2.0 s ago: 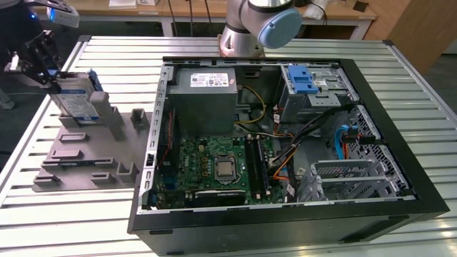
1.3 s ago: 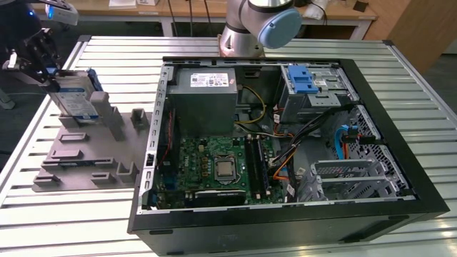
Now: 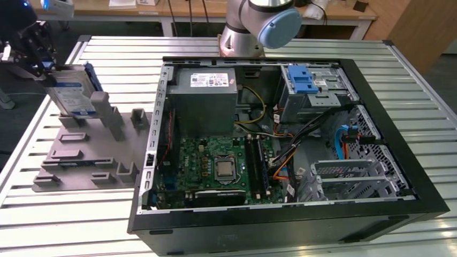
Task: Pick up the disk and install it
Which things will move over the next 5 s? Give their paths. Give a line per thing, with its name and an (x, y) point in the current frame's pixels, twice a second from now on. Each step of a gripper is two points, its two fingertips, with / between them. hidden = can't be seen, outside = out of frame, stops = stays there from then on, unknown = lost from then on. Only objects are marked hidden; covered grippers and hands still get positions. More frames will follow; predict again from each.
hard disk in blue caddy: (79, 94) (77, 92) (76, 91) (76, 90) (76, 90) (76, 89) (75, 89) (75, 88) stops
black robot gripper: (51, 86)/(55, 78) (49, 84)/(54, 76) (48, 83)/(53, 75) (48, 82)/(52, 74) (48, 82)/(52, 74) (48, 81)/(52, 74) (47, 81)/(51, 73) (46, 80)/(51, 72) stops

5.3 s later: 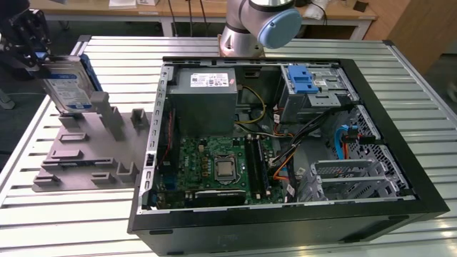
hard disk in blue caddy: (73, 85) (73, 85) (72, 84) (71, 82) (70, 81) (69, 80) (68, 78) (67, 76) (66, 75) stops
black robot gripper: (44, 77)/(49, 69) (44, 77)/(48, 69) (43, 76)/(47, 68) (42, 74)/(46, 66) (41, 72)/(45, 64) (40, 71)/(44, 63) (38, 69)/(43, 61) (37, 67)/(41, 59) (35, 65)/(40, 57) stops

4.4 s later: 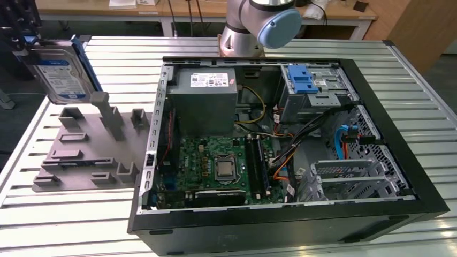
black robot gripper: (34, 64)/(39, 56) (34, 63)/(38, 55) (33, 62)/(37, 54) (32, 61)/(37, 53) (32, 60)/(36, 52) (31, 60)/(35, 52) (31, 59)/(35, 51) (30, 58)/(34, 50) stops

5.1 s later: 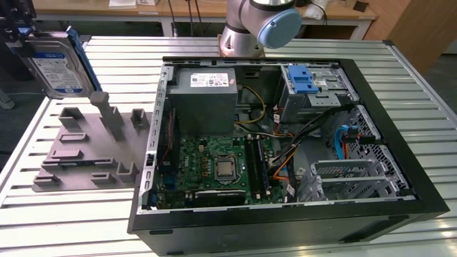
hard disk in blue caddy: (61, 66) (60, 65) (60, 64) (59, 63) (59, 62) (58, 61) (57, 60) (57, 59) stops
black robot gripper: (29, 56)/(33, 48) (28, 55)/(32, 47) (27, 54)/(31, 46) (26, 53)/(31, 45) (26, 52)/(30, 44) (25, 51)/(29, 43) (24, 50)/(28, 42) (24, 49)/(28, 42) (23, 48)/(27, 41) stops

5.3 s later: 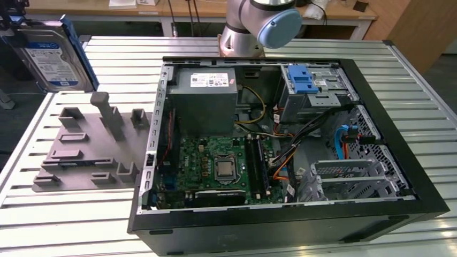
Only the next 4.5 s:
hard disk in blue caddy: (55, 57) (54, 56) (53, 55) (53, 55) (52, 54) (52, 53) (51, 52) (51, 51) stops
black robot gripper: (21, 46)/(25, 38) (20, 45)/(25, 37) (20, 44)/(24, 36) (19, 43)/(23, 35) (18, 42)/(23, 34) (18, 41)/(22, 34) (17, 41)/(21, 33) (16, 39)/(20, 32) stops

